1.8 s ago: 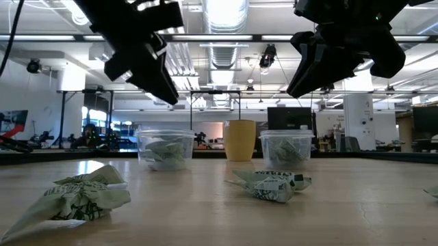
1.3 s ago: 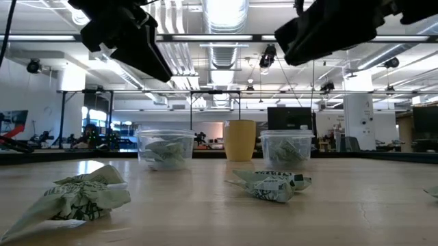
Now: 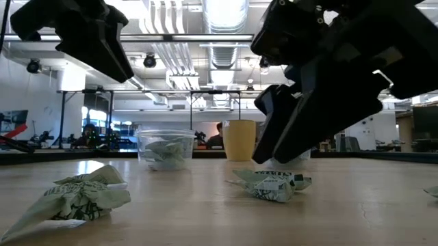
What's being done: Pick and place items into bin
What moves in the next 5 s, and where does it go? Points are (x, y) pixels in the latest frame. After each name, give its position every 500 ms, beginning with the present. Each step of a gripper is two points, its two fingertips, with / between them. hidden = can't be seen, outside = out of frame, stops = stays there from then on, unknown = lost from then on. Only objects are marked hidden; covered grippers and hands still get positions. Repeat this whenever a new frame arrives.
crumpled printed paper wad: (275, 180) (269, 178) (262, 176) (257, 172) (258, 118) (275, 82) (282, 112) (285, 130) (285, 141) stops
robot's left gripper: (131, 75)/(126, 79) (130, 74)/(125, 77) (130, 76)/(124, 79) (130, 76)/(125, 80) (130, 76)/(125, 80) (130, 75)/(126, 79) (131, 75)/(126, 79) (132, 74)/(127, 78) (132, 74)/(127, 78) (132, 74)/(127, 78) (130, 93)/(123, 96)
robot's right gripper: (279, 157)/(260, 159) (286, 183)/(265, 180) (281, 186)/(267, 181) (273, 179)/(270, 178) (274, 127)/(273, 127) (285, 88)/(285, 88) (293, 118)/(292, 117) (290, 133)/(289, 133) (289, 135)/(288, 131) (293, 117)/(291, 112) (301, 70)/(299, 69)

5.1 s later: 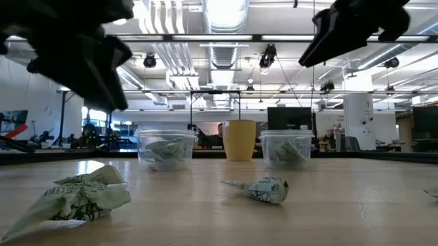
crumpled pale green paper wad: (93, 180) (93, 180) (91, 181) (89, 181) (88, 179) (99, 165) (127, 137) (155, 110) (170, 114) (175, 129) (178, 133)
robot's left gripper: (125, 107)/(116, 109) (120, 143)/(105, 144) (105, 180)/(88, 185) (105, 180)/(88, 184) (103, 180)/(91, 183) (96, 175)/(96, 175) (160, 82)/(159, 82) (169, 95)/(169, 96) (170, 110)/(170, 111) (172, 108)/(170, 115) (178, 102)/(177, 108)

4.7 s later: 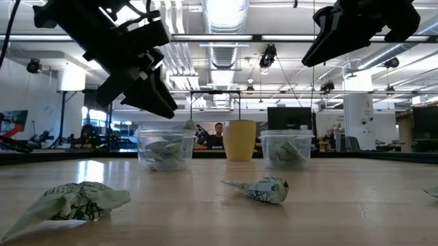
crumpled printed paper wad: (435, 192) (435, 192) (435, 192) (435, 192) (435, 190) (435, 188) (435, 186) (433, 179) (419, 151) (307, 77) (300, 104)
robot's left gripper: (173, 108)/(170, 114) (182, 94)/(180, 98) (171, 83)/(164, 84) (172, 82)/(166, 84) (173, 82)/(168, 85) (174, 81)/(168, 84) (174, 81)/(169, 84) (174, 81)/(169, 84) (174, 81)/(169, 84) (172, 85)/(166, 88) (171, 85)/(166, 88)
robot's right gripper: (307, 65)/(305, 64) (307, 65)/(305, 64) (334, 65)/(327, 68) outside/(424, 23) outside/(420, 85) outside/(423, 168) outside/(420, 187) outside/(415, 184) (400, 159)/(396, 158) (302, 78)/(302, 78) (281, 108)/(281, 108)

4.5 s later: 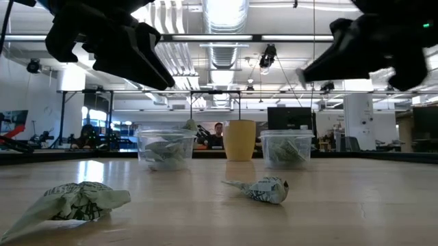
crumpled printed paper wad: (307, 77) (300, 104) (293, 132) (289, 145) stops
robot's left gripper: (172, 85)/(166, 88) (171, 85)/(166, 88) (171, 86)/(165, 89) (170, 88)/(164, 91) (169, 89)/(163, 93) (169, 89)/(163, 92) (148, 86)/(132, 79) (119, 84)/(80, 62) (120, 178)/(83, 173) (126, 194)/(89, 192) (117, 206)/(96, 207)
robot's right gripper: (302, 78)/(302, 78) (281, 108)/(281, 108) (282, 133)/(282, 133) (275, 132)/(275, 131) (279, 134)/(278, 129) (285, 97)/(284, 93) (301, 68)/(297, 65) (302, 71)/(298, 69) stops

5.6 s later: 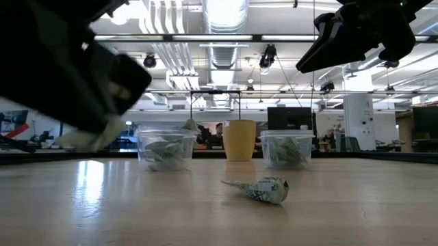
crumpled paper wad with long tail: (92, 134) (136, 106) (160, 105) (162, 135) (162, 141) stops
cone-shaped printed paper wad: (262, 190) (262, 190) (262, 190) (262, 190) (262, 190) (262, 190) (262, 190) (262, 185) (261, 162) (261, 138) (260, 113)
robot's left gripper: (116, 139)/(113, 139) (158, 67)/(158, 68) (163, 101)/(163, 103) (165, 97)/(165, 104) (168, 92)/(168, 98) (150, 92)/(148, 98) (139, 69)/(137, 71) stops
robot's right gripper: (301, 71)/(298, 69) (302, 72)/(299, 70) (302, 72)/(299, 70) (302, 72)/(300, 71) (300, 44)/(290, 47) (273, 85)/(259, 86) (268, 118)/(241, 118) (263, 176)/(235, 169) (264, 189)/(242, 183) (258, 165)/(254, 165) (258, 113)/(256, 113)

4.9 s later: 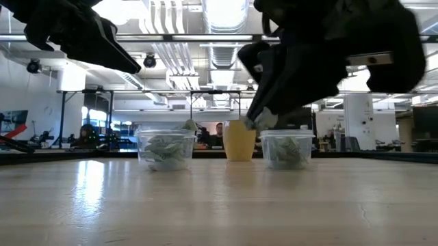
cone-shaped printed paper wad: (260, 120) (272, 94) (285, 120) (286, 137) stops
robot's left gripper: (139, 68)/(136, 70) (138, 69)/(136, 70) (138, 71)/(135, 72) (137, 71)/(134, 73) (137, 71)/(134, 73) (139, 69)/(136, 70) (141, 66)/(138, 67) (143, 63)/(141, 63) (143, 63)/(141, 63) stops
robot's right gripper: (256, 121)/(254, 120) (271, 95)/(270, 94) (284, 119)/(284, 118) (287, 122)/(286, 119) (301, 109)/(296, 107) (373, 75)/(356, 81) outside outside outside outside outside

